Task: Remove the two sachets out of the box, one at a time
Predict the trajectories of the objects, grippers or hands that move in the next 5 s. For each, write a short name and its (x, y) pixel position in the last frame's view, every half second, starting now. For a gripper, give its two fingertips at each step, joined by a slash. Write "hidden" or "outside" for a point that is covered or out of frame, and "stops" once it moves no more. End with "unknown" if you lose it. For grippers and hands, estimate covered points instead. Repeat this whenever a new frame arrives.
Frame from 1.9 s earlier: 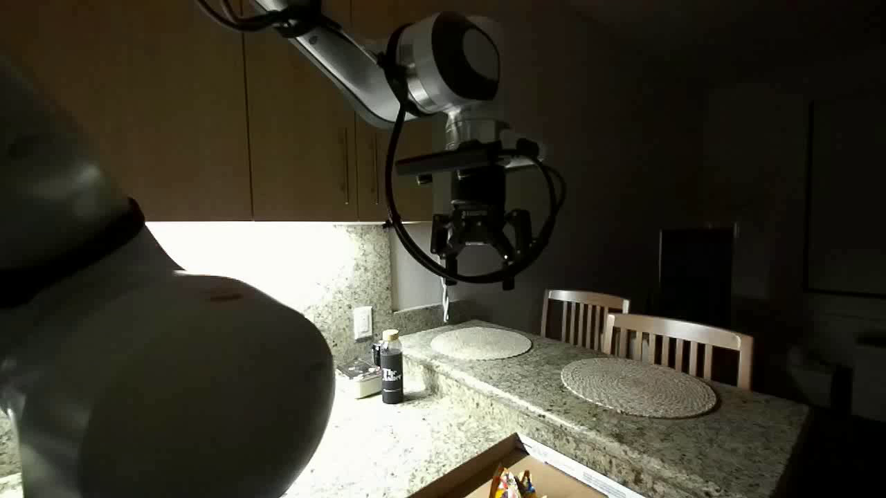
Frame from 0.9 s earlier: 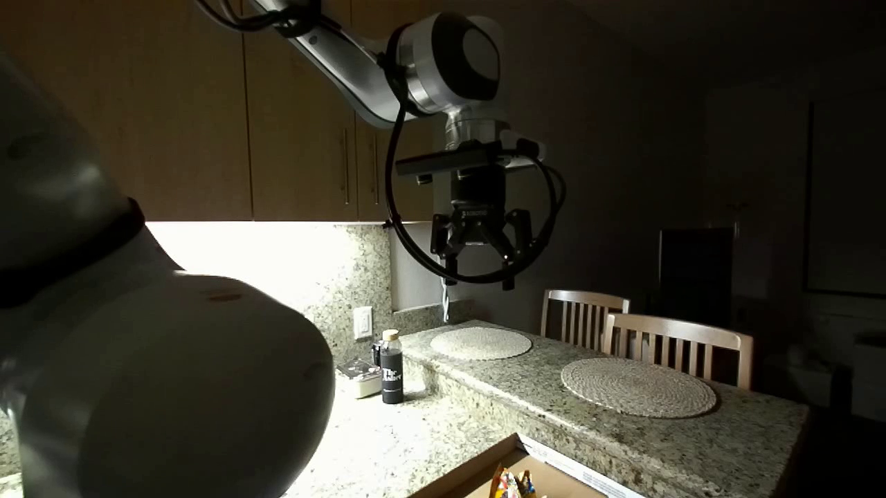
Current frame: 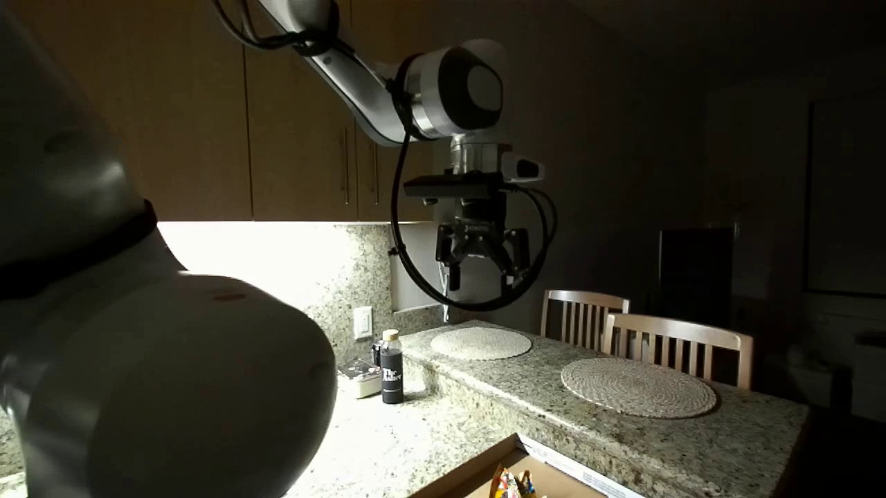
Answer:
gripper: (505, 300)/(457, 291) (502, 346)/(462, 331) (493, 378)/(458, 359) (496, 377)/(462, 358) (507, 409)/(475, 388) (509, 426)/(478, 404) (516, 431)/(486, 409) (519, 465)/(490, 442) (518, 496)/(492, 473) (509, 493)/(496, 481) (501, 485)/(499, 483)

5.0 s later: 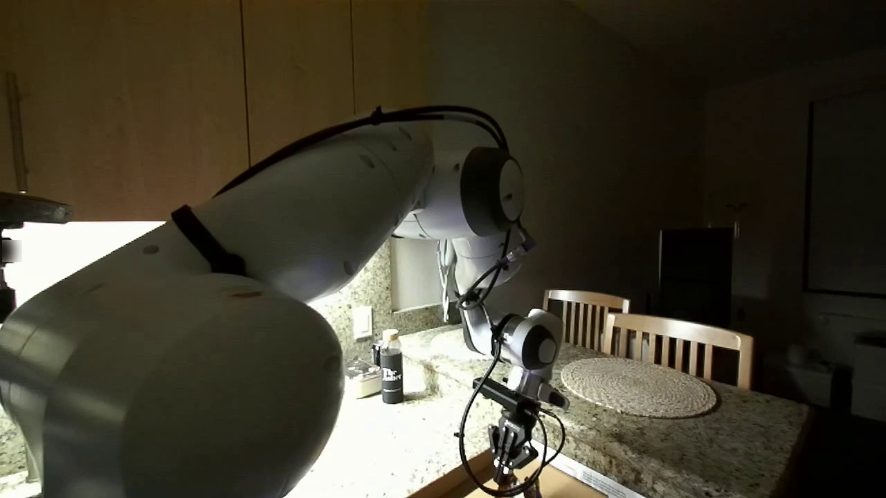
orange snack sachet: (516, 490) (518, 489) (529, 491) (532, 490) (534, 488) (534, 488) (538, 489) (541, 492) (546, 496) stops
gripper: (501, 485)/(499, 483) (506, 484)/(491, 472) (525, 489)/(499, 467) (524, 496)/(502, 477) outside/(502, 490) (514, 492)/(506, 485) (527, 487)/(509, 472) (531, 495)/(511, 480) outside/(520, 497) outside (528, 496)/(527, 495)

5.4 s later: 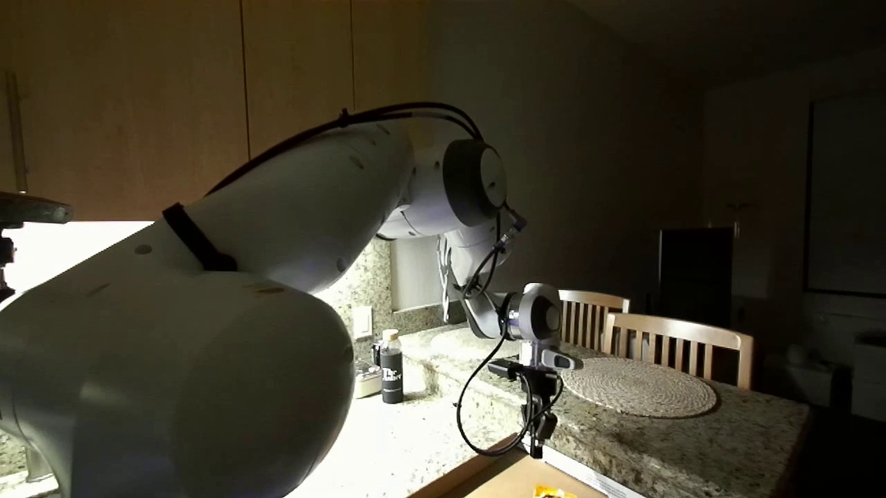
orange snack sachet: (554, 497) (554, 496) (554, 495) (549, 491) (544, 486) (539, 482) (570, 410) (598, 374) (615, 395) (619, 404) hidden
gripper: (538, 460)/(537, 459) (528, 479)/(521, 476) outside/(537, 481) outside/(546, 496) outside (546, 491)/(545, 489) (578, 409)/(577, 408) (606, 367)/(605, 365) (617, 375)/(610, 357) (595, 402)/(585, 371) (562, 464)/(560, 429)

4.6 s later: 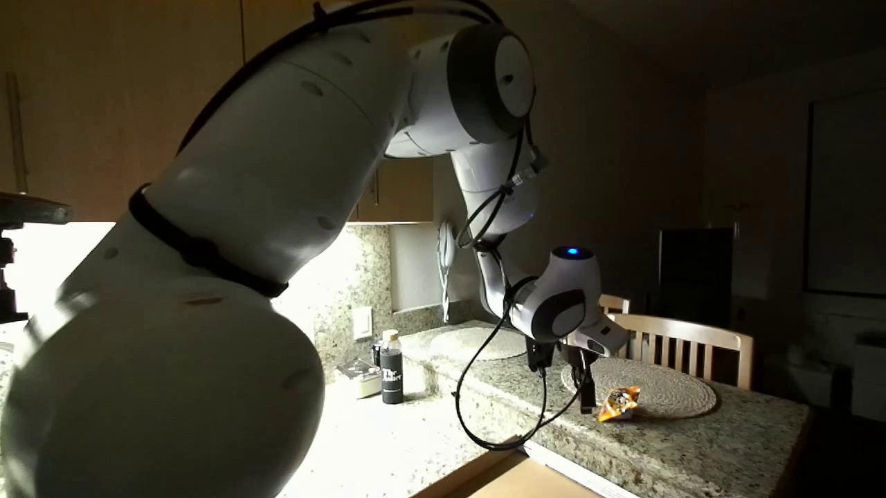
grey-brown snack sachet: hidden hidden hidden hidden hidden hidden (558, 443) (557, 395) (556, 361) (554, 375) (551, 398)
gripper: (585, 411)/(577, 379) (561, 478)/(560, 442) outside/(580, 490) outside outside outside (544, 466)/(544, 465) (548, 384)/(548, 384) (539, 350)/(539, 349) (560, 362)/(555, 356) (569, 370)/(557, 352)

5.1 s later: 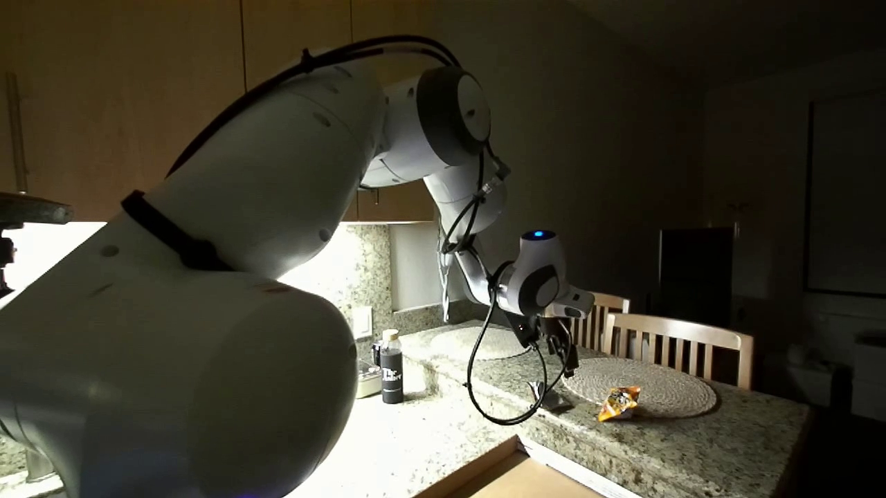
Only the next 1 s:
gripper: (568, 375)/(554, 354) (567, 396)/(544, 378) (552, 425)/(514, 417)

